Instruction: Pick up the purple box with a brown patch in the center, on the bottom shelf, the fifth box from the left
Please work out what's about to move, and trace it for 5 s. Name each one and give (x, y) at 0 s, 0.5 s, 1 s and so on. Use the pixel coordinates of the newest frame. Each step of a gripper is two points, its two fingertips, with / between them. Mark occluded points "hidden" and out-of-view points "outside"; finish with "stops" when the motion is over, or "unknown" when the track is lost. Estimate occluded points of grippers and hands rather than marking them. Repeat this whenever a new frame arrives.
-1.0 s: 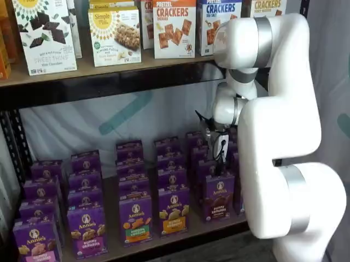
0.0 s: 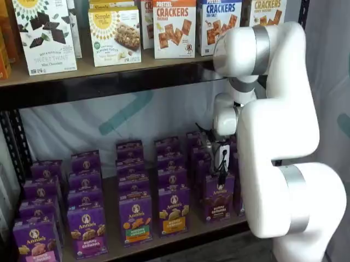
purple Annie's chocolate Bunny Grahams box: (218, 198) (218, 198) (218, 198) (218, 198) (218, 198) (218, 197) (219, 199) (220, 202) (219, 205) (219, 213) (214, 221)
white gripper with black fingers: (221, 185)/(217, 175) (222, 187)/(217, 178) (223, 190)/(218, 182) (223, 192)/(219, 185) (222, 191)/(219, 186) (222, 191)/(220, 186) (222, 192)/(220, 187) (223, 193)/(220, 189) (223, 195)/(220, 190) (223, 202)/(221, 197) (217, 209)/(216, 203)

